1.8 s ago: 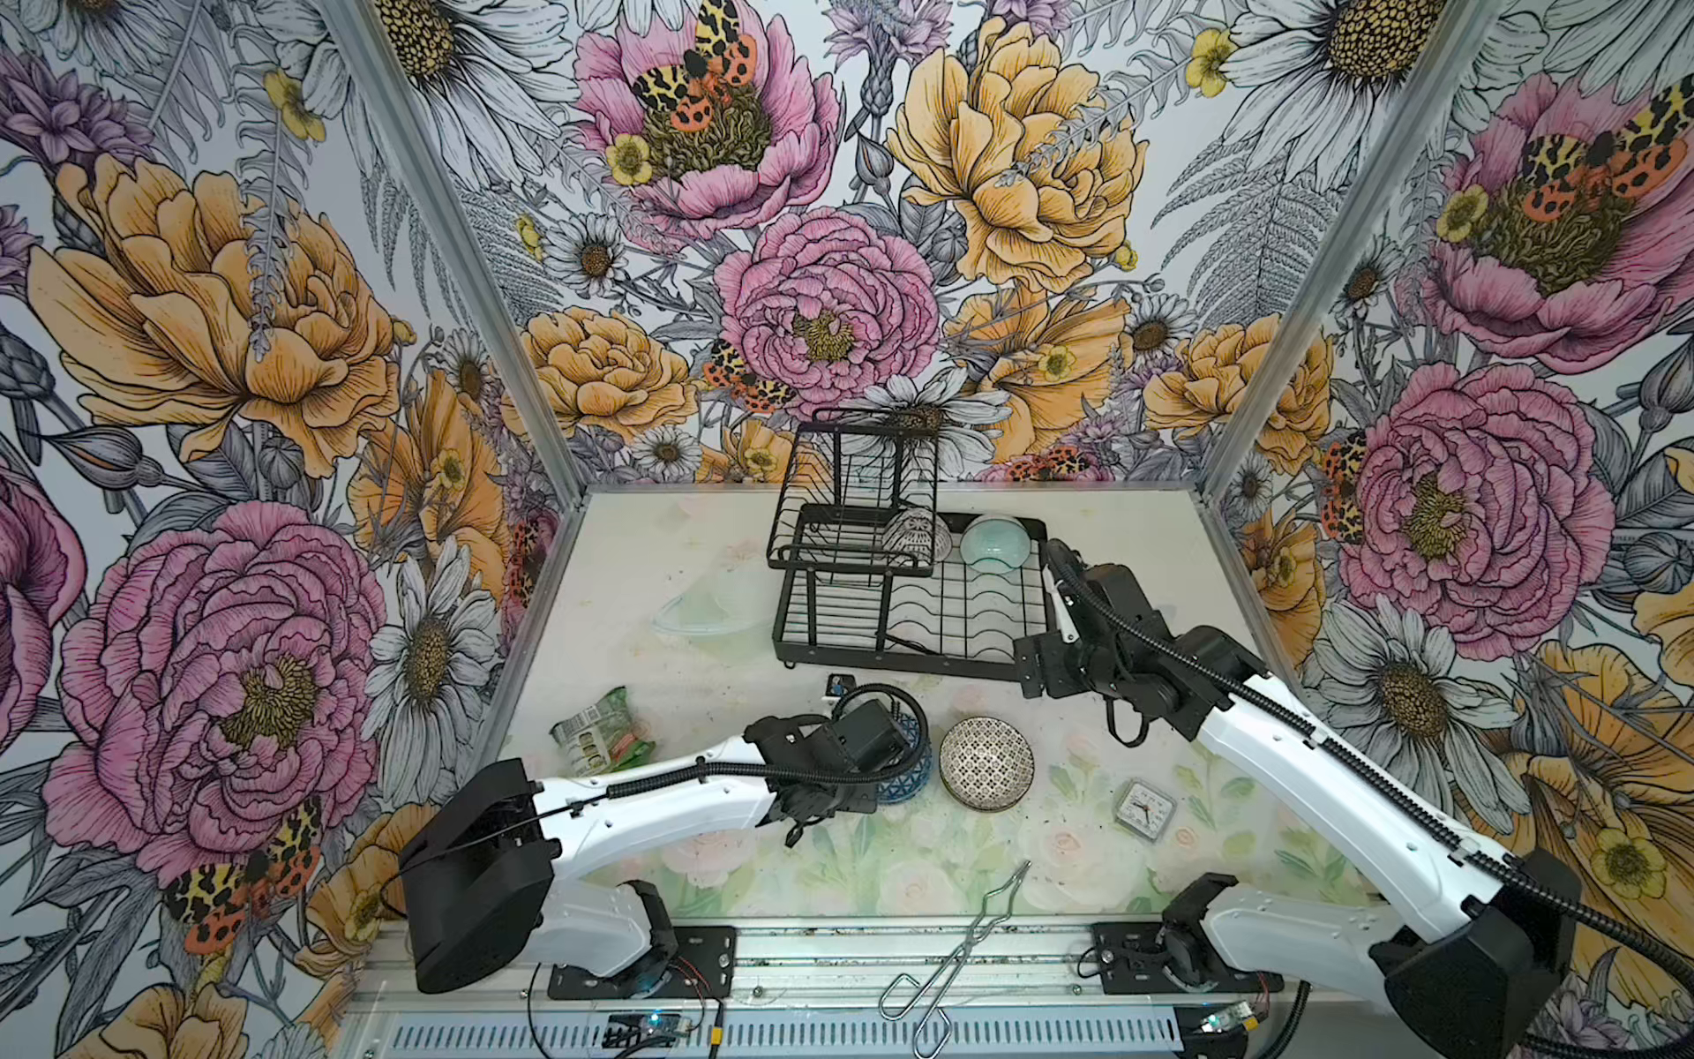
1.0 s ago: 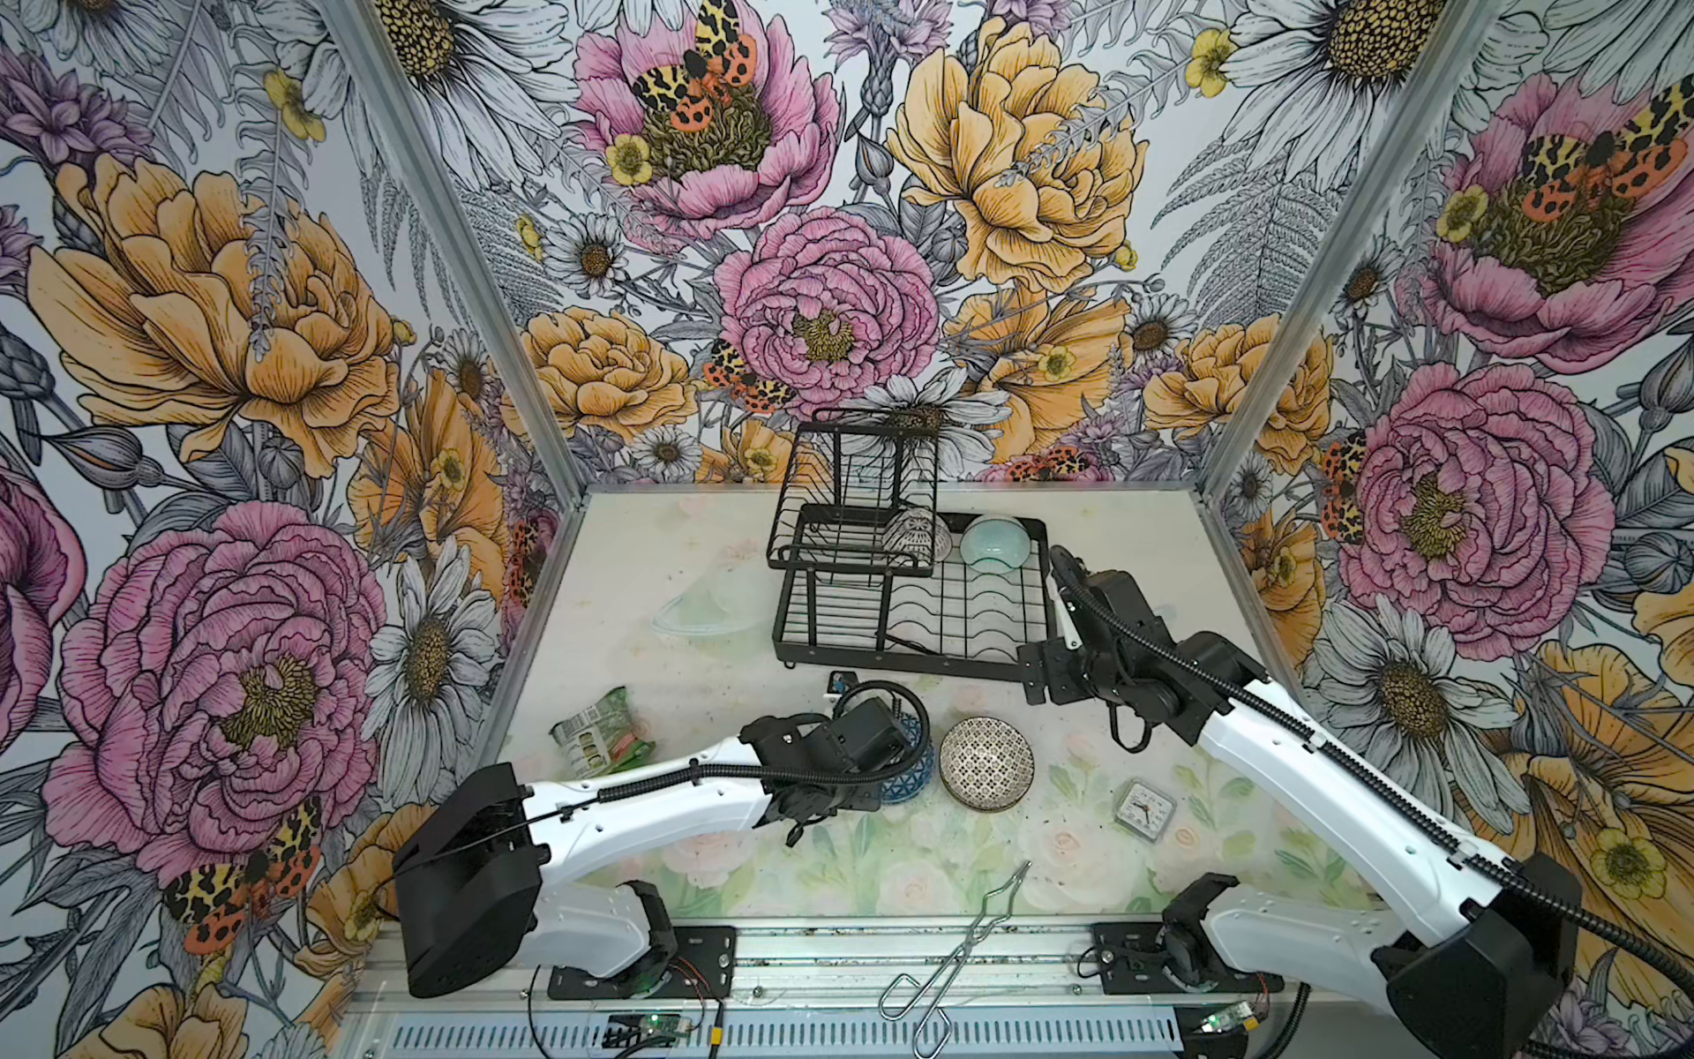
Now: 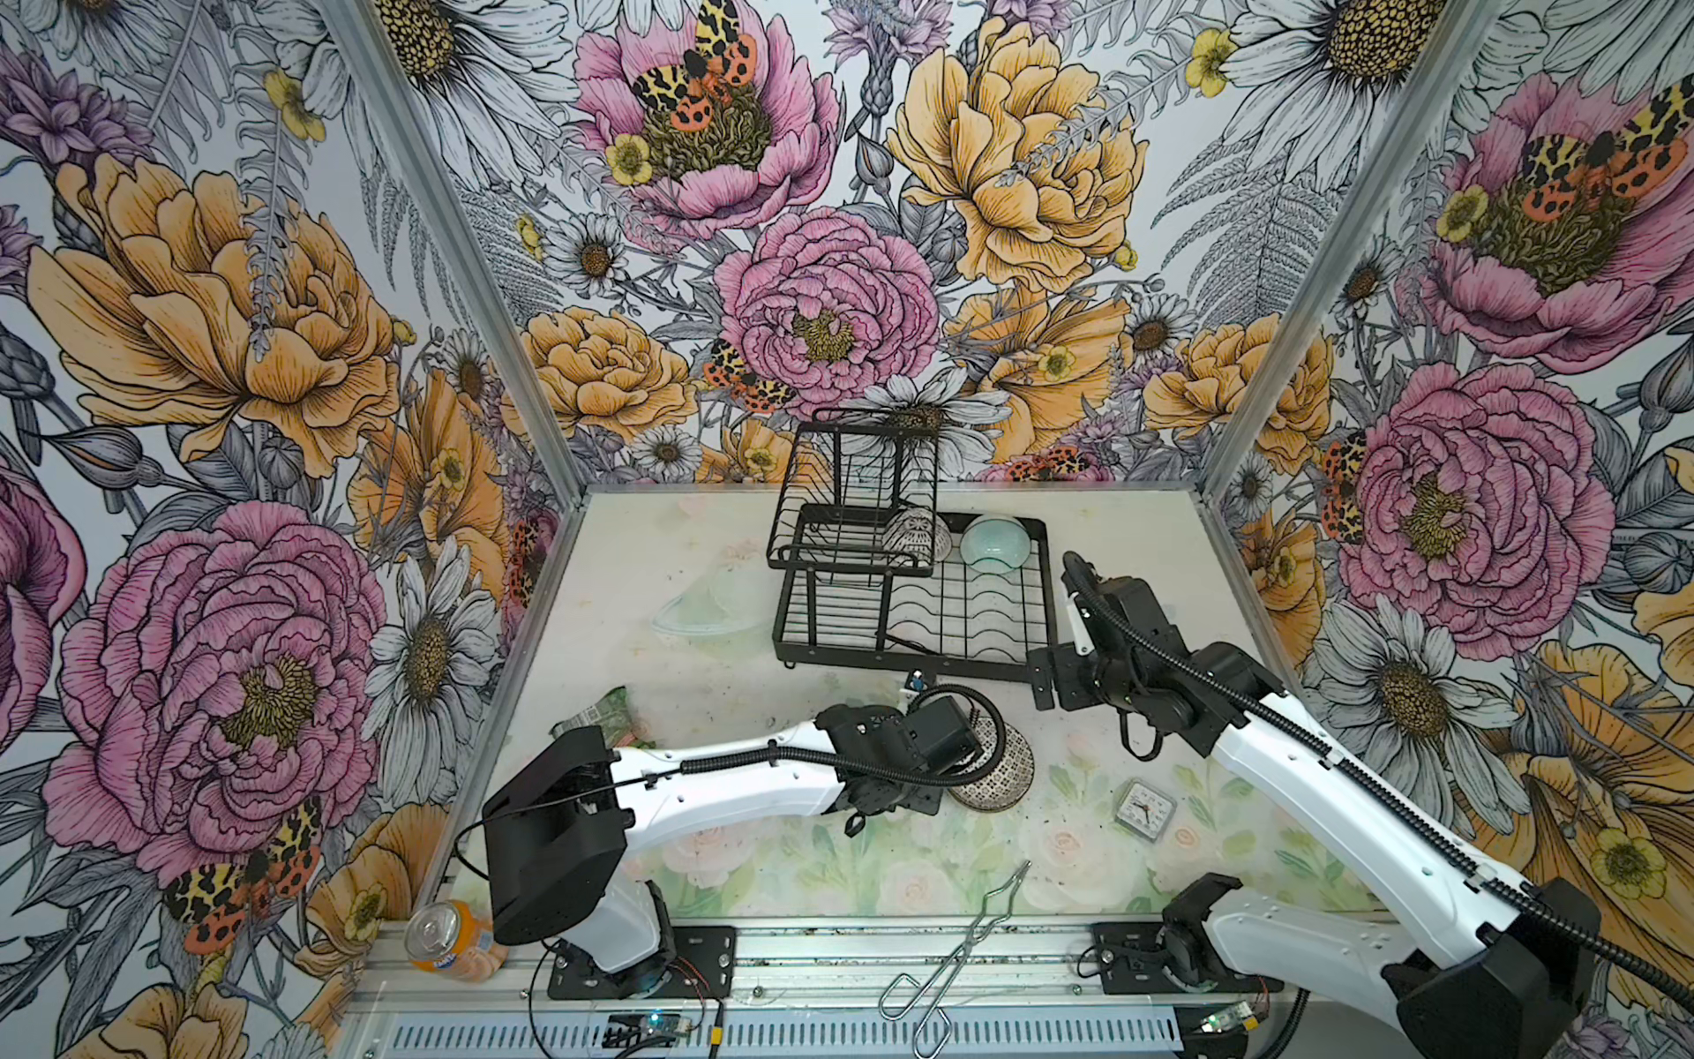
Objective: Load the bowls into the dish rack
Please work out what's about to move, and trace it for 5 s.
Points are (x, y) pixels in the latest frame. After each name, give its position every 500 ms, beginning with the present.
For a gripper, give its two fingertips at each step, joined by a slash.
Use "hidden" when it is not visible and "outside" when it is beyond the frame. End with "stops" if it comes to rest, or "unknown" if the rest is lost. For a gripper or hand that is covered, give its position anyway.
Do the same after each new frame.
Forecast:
blue patterned bowl: hidden hidden hidden hidden hidden (839, 659) (839, 661) (852, 656) (863, 649) (868, 649) (878, 654)
robot's left gripper: (898, 768)/(930, 777) (911, 774)/(933, 781) (919, 771)/(924, 773) (921, 759)/(925, 760) (910, 710)/(913, 711) (880, 663)/(883, 662) (854, 649)/(856, 647) (859, 636)/(860, 634) (861, 631)/(862, 629) (868, 631)/(868, 629) (876, 638)/(877, 635)
robot's right gripper: (1030, 668)/(1104, 652) (1032, 671)/(1106, 655) (1034, 671)/(1108, 656) (1035, 671)/(1109, 656) (1037, 672)/(1111, 657) (1045, 688)/(1116, 665) (973, 711)/(1033, 669) (908, 716)/(972, 672) (884, 699)/(956, 666) (889, 678)/(956, 659) (889, 661)/(936, 649)

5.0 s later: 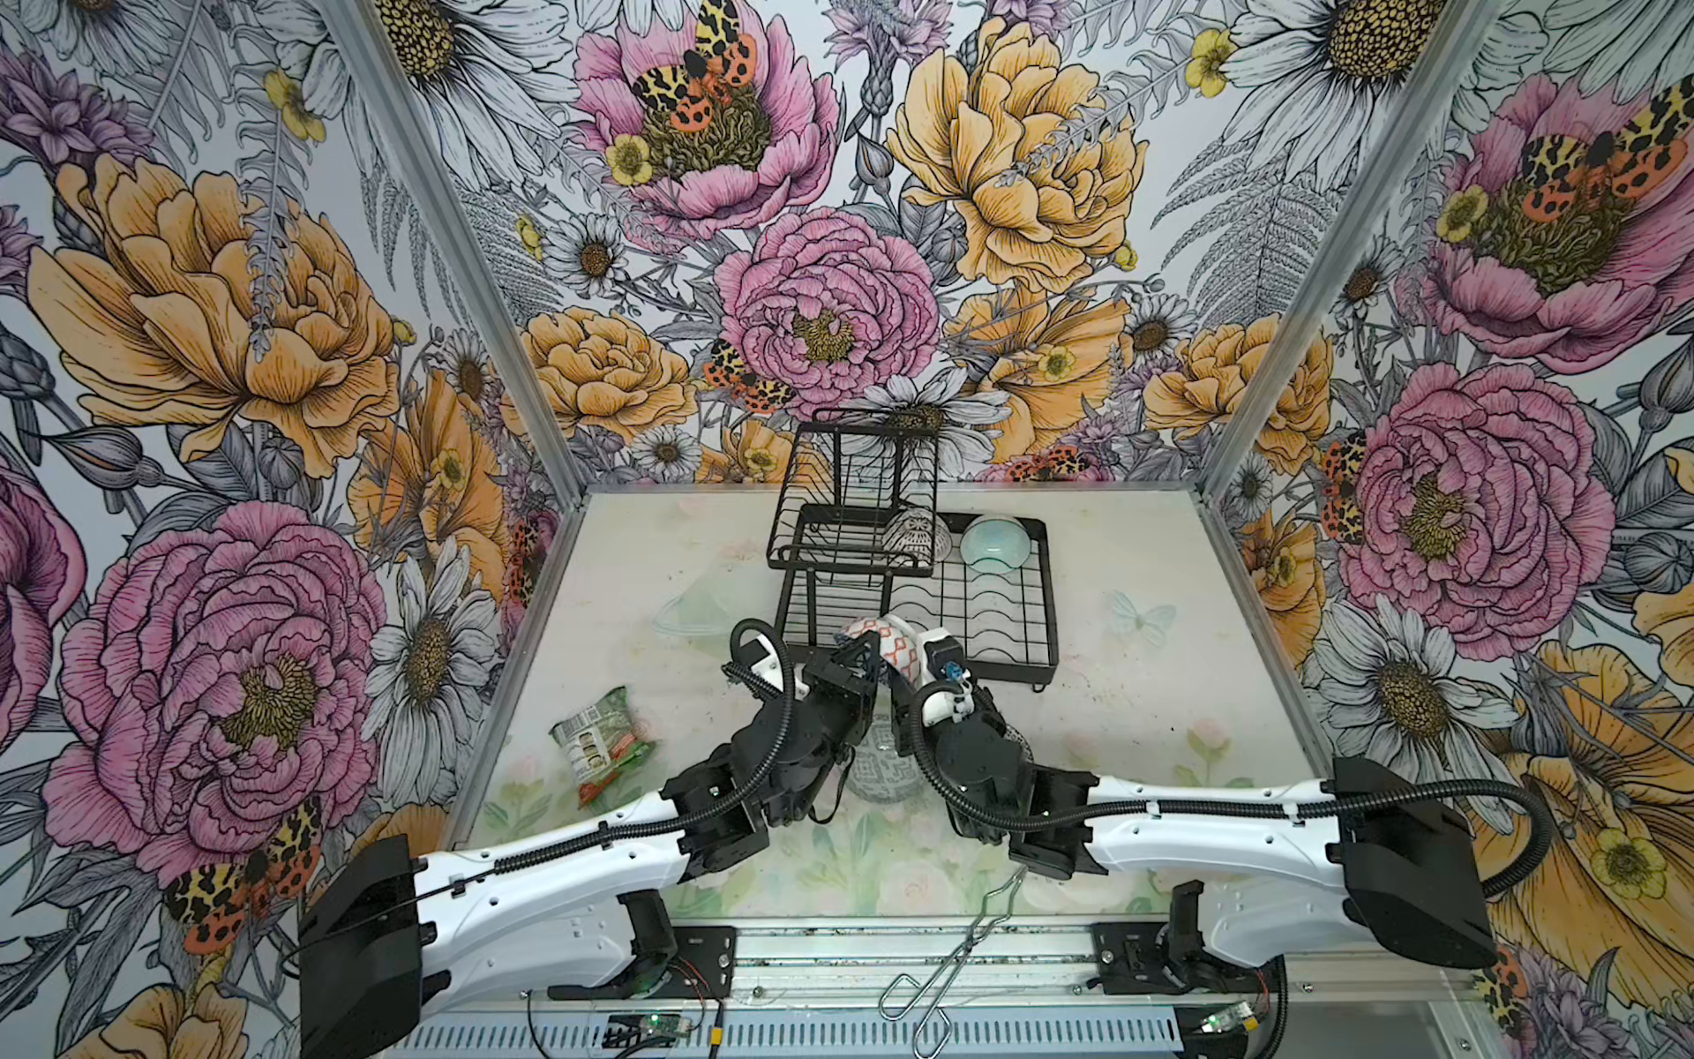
blue patterned bowl: (879, 654) (881, 657) (881, 660) (879, 665) (897, 665) (940, 638) (957, 684) (992, 623) (999, 562) (977, 564) (943, 564)
robot's left gripper: (877, 638)/(877, 635) (889, 643)/(889, 640) (889, 643)/(889, 640) (874, 650)/(876, 642) (855, 671)/(874, 633) (809, 647)/(872, 617) (766, 645)/(842, 639) (775, 640)/(850, 644) (762, 643)/(836, 646) stops
robot's right gripper: (891, 661)/(933, 649) (918, 655)/(922, 654) (918, 652)/(924, 650) (910, 654)/(916, 652) (928, 653)/(934, 652) (986, 622)/(991, 620) (975, 656)/(978, 651) (1023, 567)/(1025, 563) (1030, 532)/(1032, 529) (992, 542)/(993, 538) (956, 531)/(957, 527)

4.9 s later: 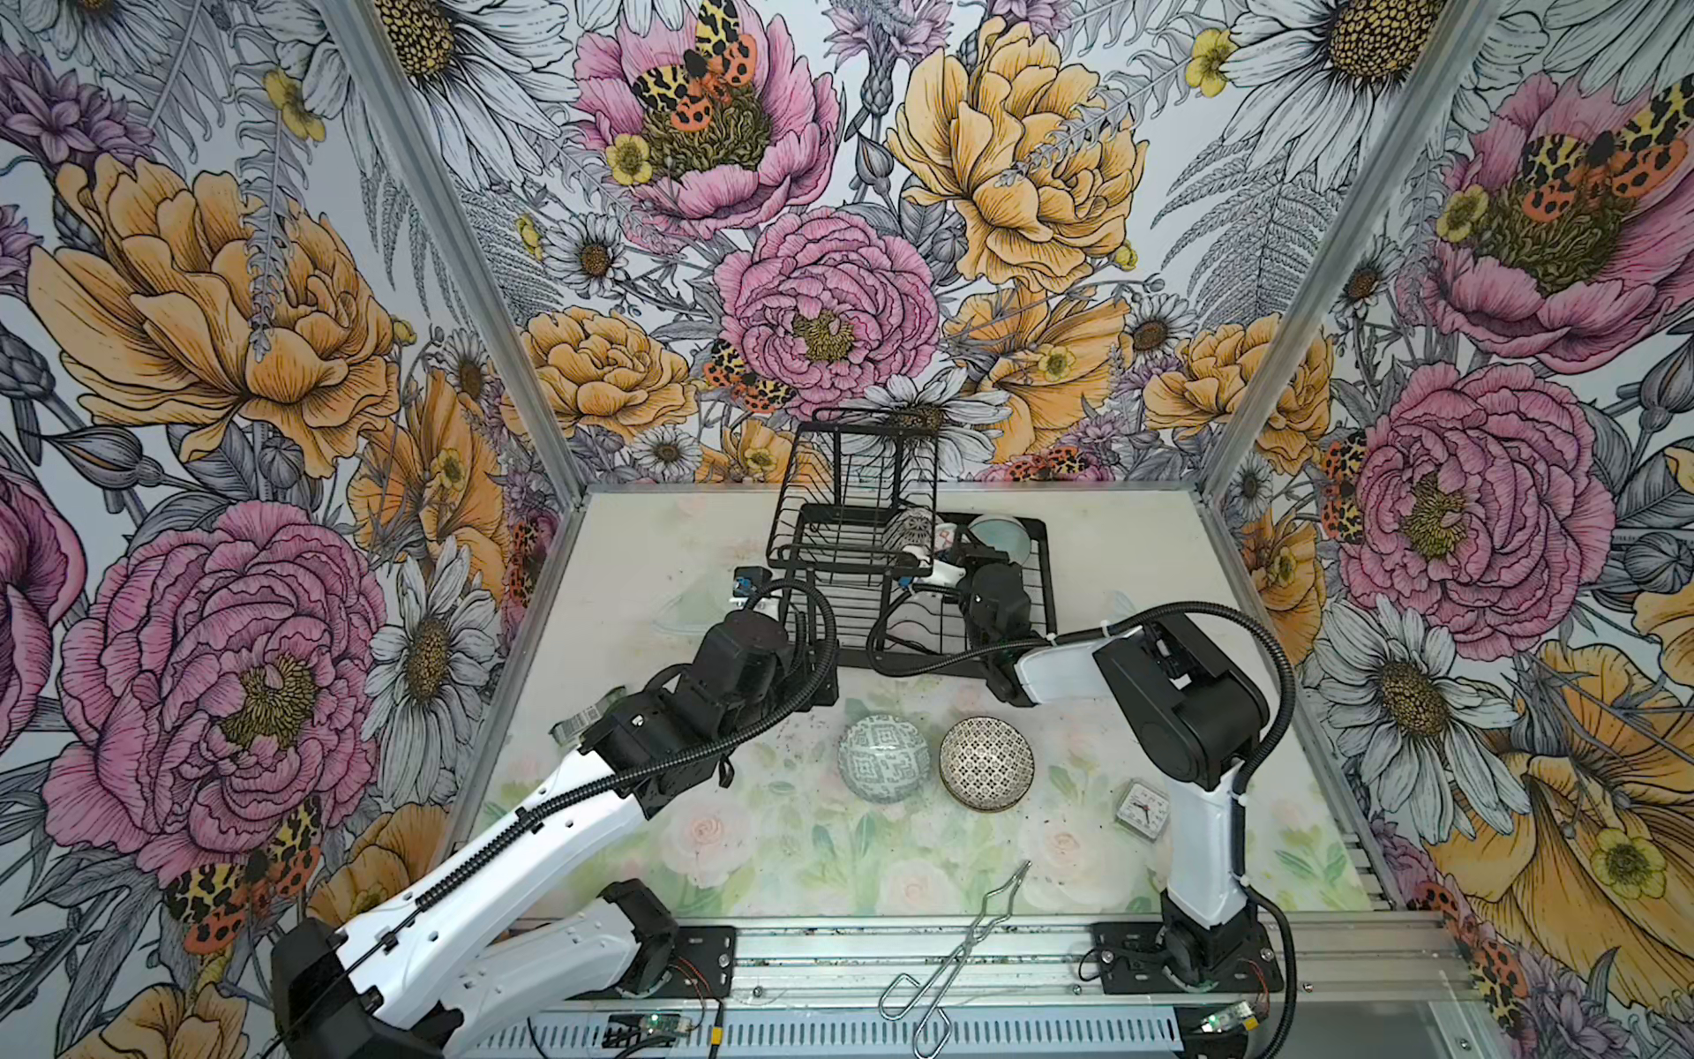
blue patterned bowl: (948, 564) (927, 564) (915, 564) stops
robot's left gripper: (762, 645)/(836, 646) (762, 645)/(836, 646) (762, 646)/(836, 647) (762, 647)/(836, 647) (762, 648)/(836, 647) (761, 648)/(835, 647) (761, 648)/(835, 646) (762, 648)/(836, 647) (755, 646)/(830, 644) (750, 654)/(824, 651) (785, 699)/(856, 708)
robot's right gripper: (961, 531)/(962, 527) (944, 529)/(945, 526) (939, 534)/(942, 531) (941, 539)/(943, 536) (940, 542)/(942, 539) (935, 543)/(937, 541) (932, 546)/(935, 543) (933, 546)/(939, 539) (955, 568)/(988, 527) (993, 577)/(1043, 533) (1006, 594)/(1078, 563)

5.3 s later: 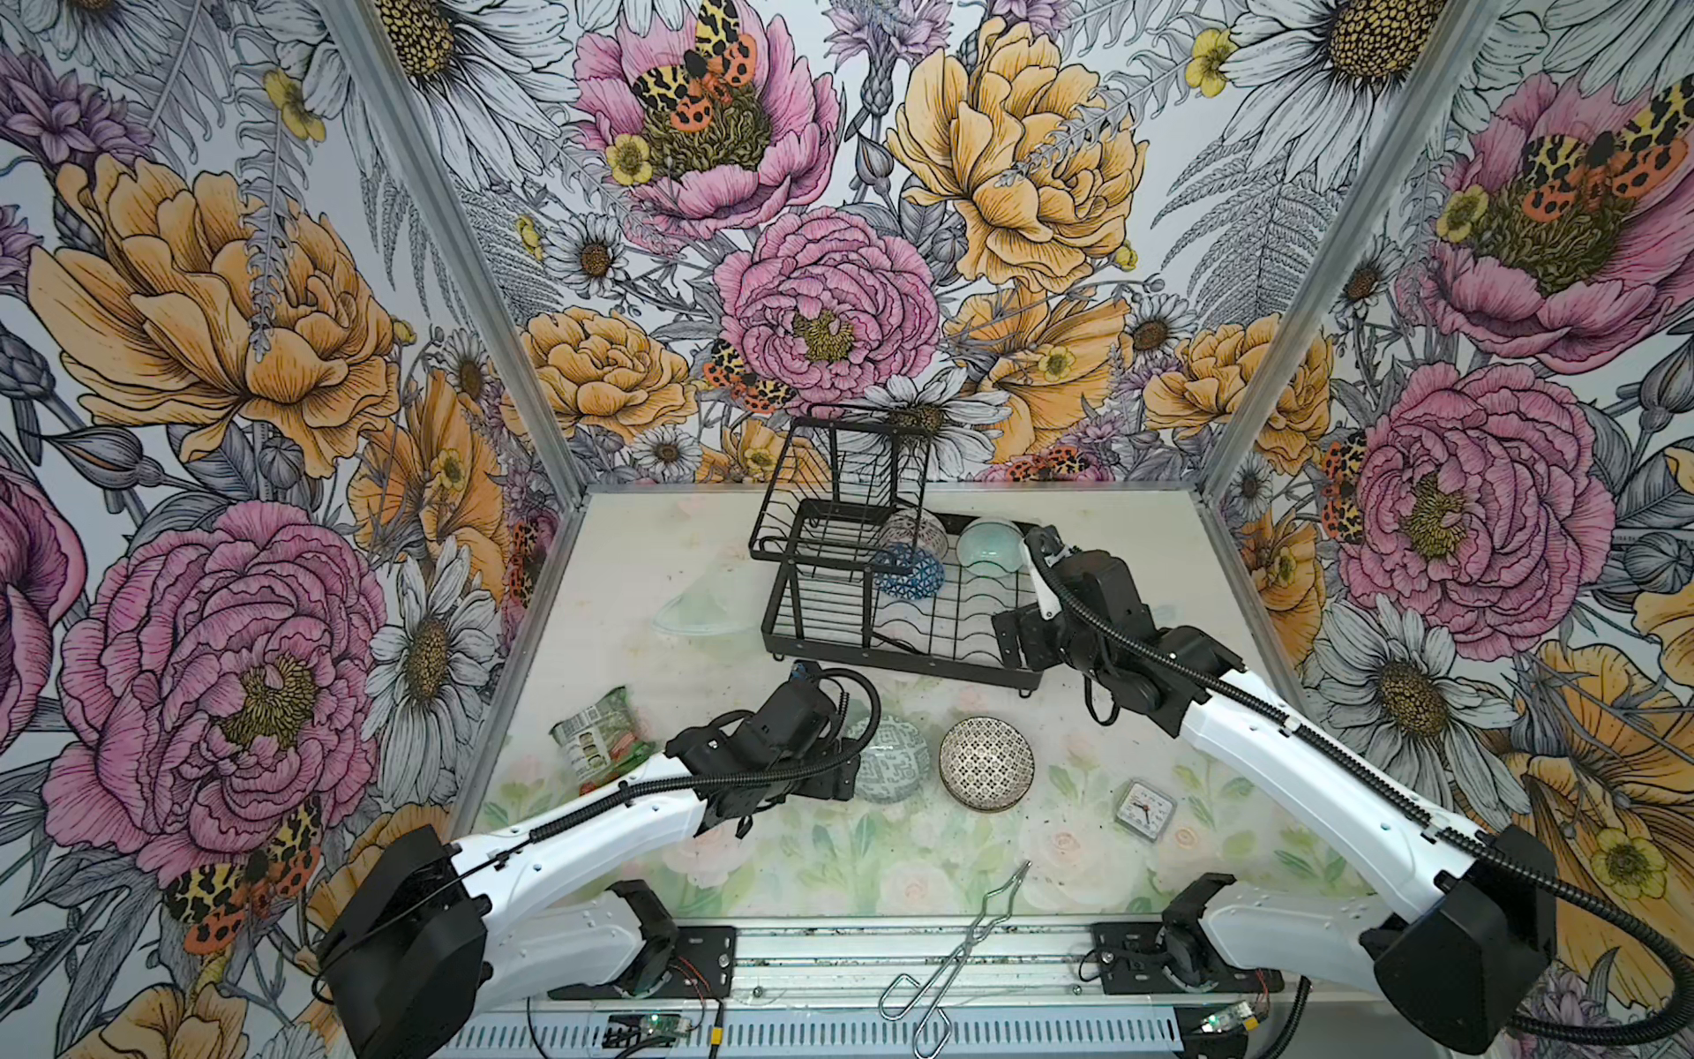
pale green patterned bowl: (884, 757) (884, 757) (876, 739) (868, 720) (887, 667) (908, 661) (924, 659) (929, 657) (932, 657) (977, 635) (992, 582)
robot's left gripper: (795, 754)/(857, 763) (825, 760)/(867, 766) (860, 742)/(863, 743) (830, 706)/(833, 706) (847, 653)/(851, 653) (872, 636)/(876, 637) (893, 637)/(897, 638) (899, 633)/(903, 634) (871, 627)/(921, 640) (823, 635)/(894, 655) (811, 645)/(881, 666)
robot's right gripper: (996, 621)/(1066, 597) (981, 635)/(1049, 612) (977, 636)/(1043, 613) (970, 635)/(1035, 612) (975, 623)/(1036, 599) (935, 638)/(996, 620) (944, 635)/(986, 629) (953, 640)/(966, 638) (964, 637)/(976, 635) (1002, 611)/(1014, 606) (1031, 560)/(1041, 553)

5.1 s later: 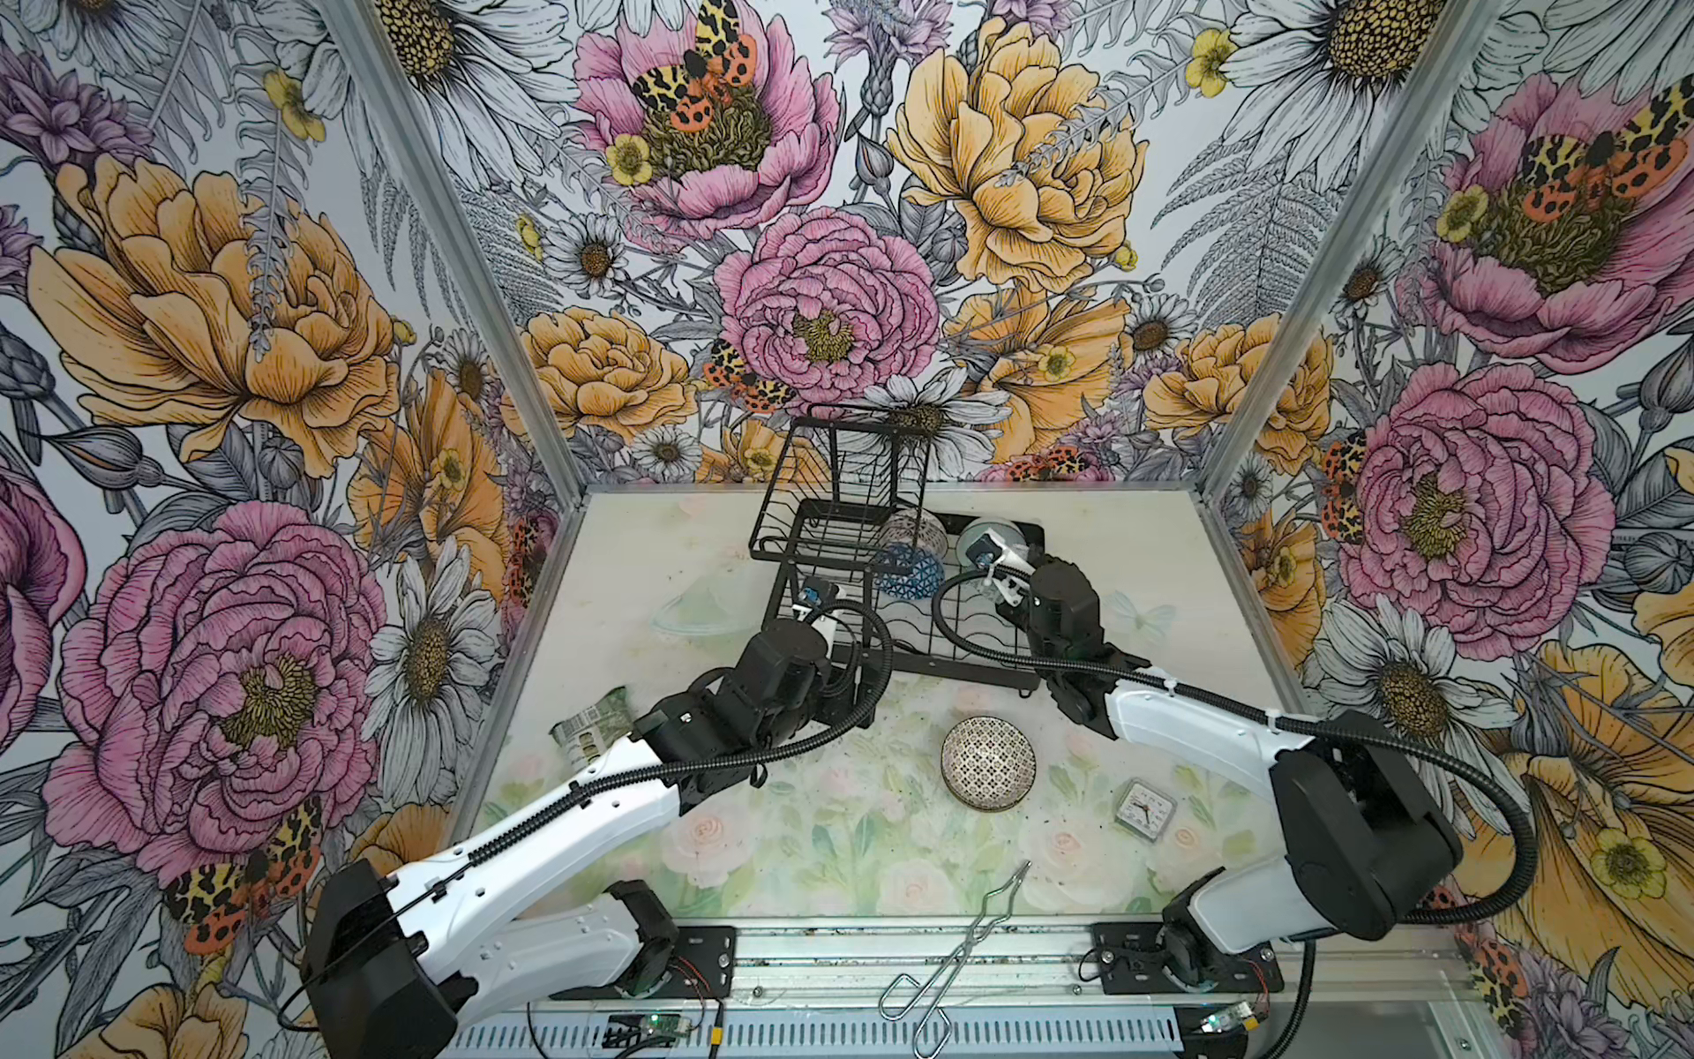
robot's left gripper: (812, 645)/(883, 667) (815, 654)/(883, 676) (811, 659)/(879, 681) (811, 659)/(878, 681) (811, 663)/(877, 685) (809, 662)/(876, 684) (809, 662)/(876, 685) (814, 666)/(880, 690) (874, 686)/(938, 719) (933, 723)/(968, 744) (948, 733)/(960, 741)
robot's right gripper: (1028, 555)/(1037, 548) (1005, 556)/(1010, 548) (1004, 552)/(1008, 545) (999, 562)/(1003, 554) (999, 562)/(1004, 553) (1002, 567)/(1009, 556) (1008, 568)/(1023, 544) (1002, 572)/(1057, 527) (1031, 604)/(1110, 585) (1035, 632)/(1110, 620) (1035, 632)/(1110, 620)

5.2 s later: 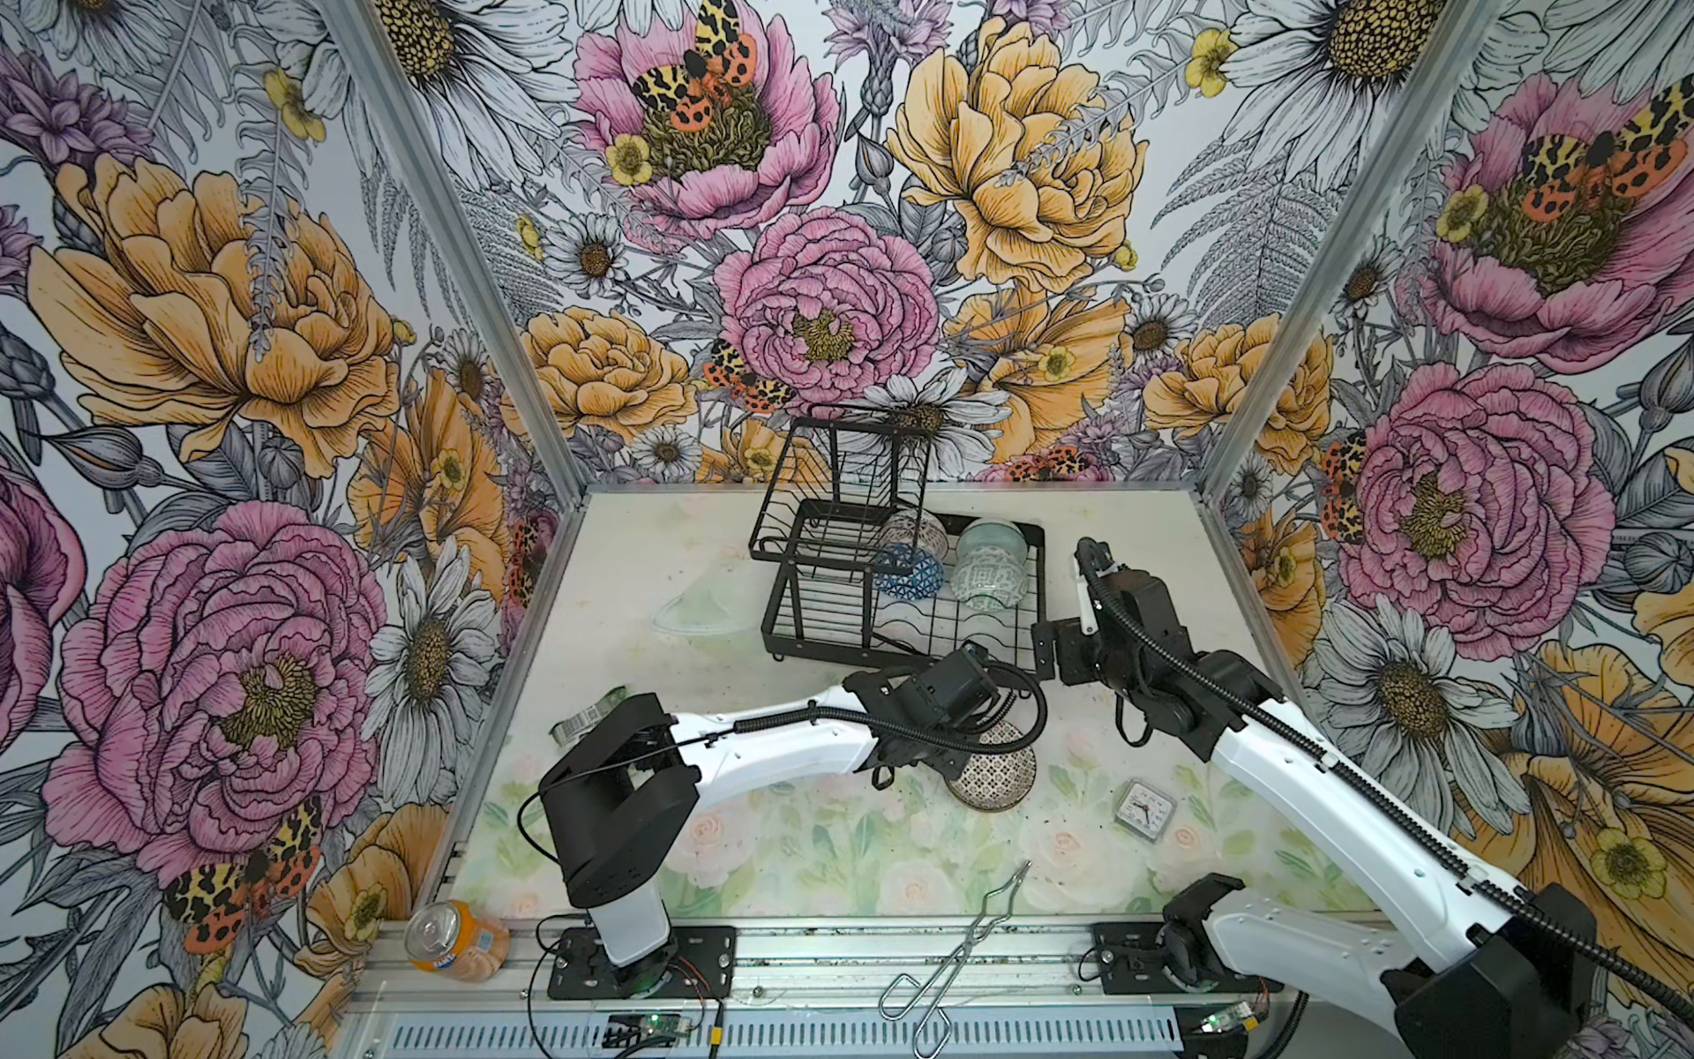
brown and white lattice bowl: (990, 762) (988, 762) (986, 761) (985, 760) (985, 760) (985, 757) (985, 715) (947, 664) (948, 633) stops
robot's left gripper: (950, 736)/(955, 739) (952, 731)/(954, 732) (944, 719)/(959, 729) (939, 725)/(965, 740) (947, 734)/(959, 741) (951, 730)/(953, 731) (944, 687)/(947, 688) (897, 647)/(900, 647) (902, 620)/(904, 620) stops
robot's right gripper: (1035, 632)/(1110, 620) (1038, 636)/(1114, 624) (1039, 639)/(1114, 627) (1043, 640)/(1119, 628) (1045, 639)/(1121, 628) (1046, 638)/(1123, 627) (1046, 637)/(1122, 626) (1005, 633)/(1067, 624) (959, 631)/(1016, 626) (959, 610)/(982, 610) (968, 614)/(975, 614)

